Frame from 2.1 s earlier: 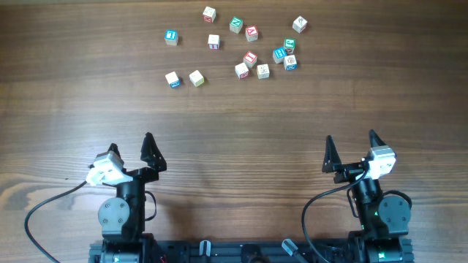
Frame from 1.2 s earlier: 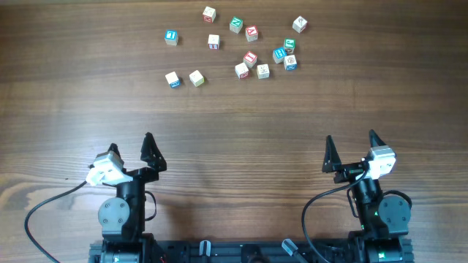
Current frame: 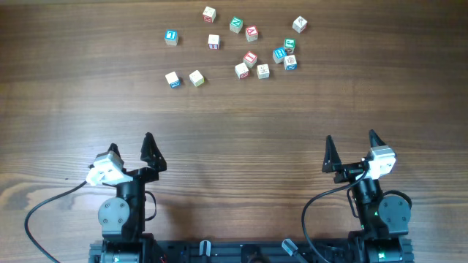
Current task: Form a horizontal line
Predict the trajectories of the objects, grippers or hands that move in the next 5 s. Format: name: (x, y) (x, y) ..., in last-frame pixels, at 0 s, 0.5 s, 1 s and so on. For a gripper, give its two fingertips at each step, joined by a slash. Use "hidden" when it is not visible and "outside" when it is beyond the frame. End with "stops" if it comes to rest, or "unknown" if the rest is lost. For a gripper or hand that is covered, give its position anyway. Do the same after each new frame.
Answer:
white and yellow letter block: (197, 78) (197, 78) (197, 78) (197, 78) (197, 78) hidden hidden (196, 64) stops
robot's left gripper: (115, 144)/(148, 134) (115, 144)/(148, 134) (121, 131)/(157, 123) (127, 45)/(164, 32) (187, 71)/(187, 71) (197, 88)/(197, 88) (198, 74)/(199, 74) (191, 40)/(209, 35) (233, 63)/(253, 62) (237, 67)/(249, 66) (236, 68)/(250, 67)

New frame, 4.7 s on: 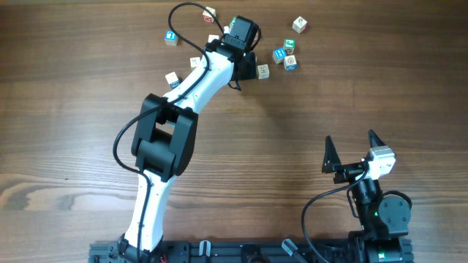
robot's left gripper: (235, 70)/(249, 69) (236, 68)/(250, 67) (237, 67)/(248, 66) (236, 66)/(244, 65) (218, 60)/(237, 58) (234, 60)/(254, 59) (241, 67)/(256, 67) (240, 67)/(256, 67) (245, 68)/(257, 68) (239, 67)/(253, 68) (240, 68)/(253, 68)

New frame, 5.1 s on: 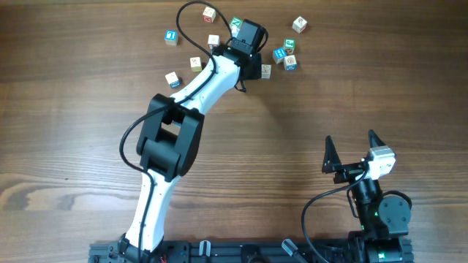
white block with green Z: hidden hidden hidden hidden (187, 136) (193, 139) hidden hidden hidden hidden (200, 132)
robot's left gripper: (240, 68)/(253, 67) (239, 69)/(254, 68) (240, 72)/(248, 72) (186, 79)/(198, 78) (180, 129)/(191, 127) (188, 138)/(198, 136) (192, 134)/(201, 132) (191, 134)/(205, 133) (195, 132)/(204, 131) (191, 130)/(208, 129) (183, 39)/(183, 39)

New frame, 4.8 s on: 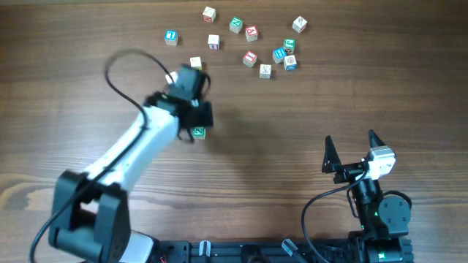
white and blue letter block: (173, 80) hidden hidden hidden hidden hidden hidden hidden hidden hidden (178, 131)
robot's left gripper: (186, 119)/(207, 117) (173, 45)/(180, 43) (168, 78)/(183, 73) (169, 80)/(179, 77) (171, 80)/(178, 77) (168, 83)/(180, 78) (165, 85)/(183, 78) (168, 84)/(180, 80) (171, 81)/(178, 78) (164, 98)/(170, 95) (180, 135)/(189, 134)

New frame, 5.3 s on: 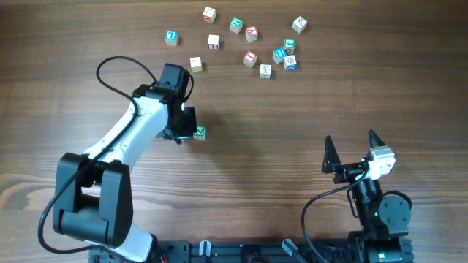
robot's left gripper: (178, 131)/(187, 130) (177, 133)/(189, 131) (174, 130)/(191, 128) (168, 132)/(168, 132) (177, 132)/(178, 131) (177, 138)/(177, 137) (181, 131)/(182, 131) (176, 118)/(177, 118) (202, 100)/(202, 100) (204, 113)/(204, 113) (201, 110)/(201, 110)

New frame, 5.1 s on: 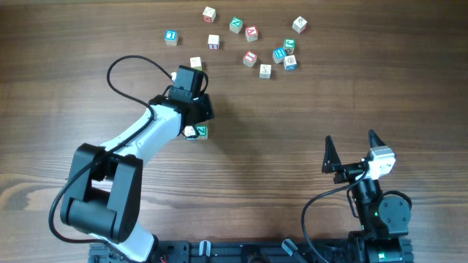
robot's left gripper: (201, 110)/(201, 110) (201, 112)/(201, 112) (201, 112)/(201, 112) (200, 115)/(200, 115) (199, 117)/(199, 117) (199, 118)/(199, 118) (202, 108)/(202, 108) (170, 30)/(170, 30) outside (199, 38)/(225, 32) (189, 60)/(216, 56)

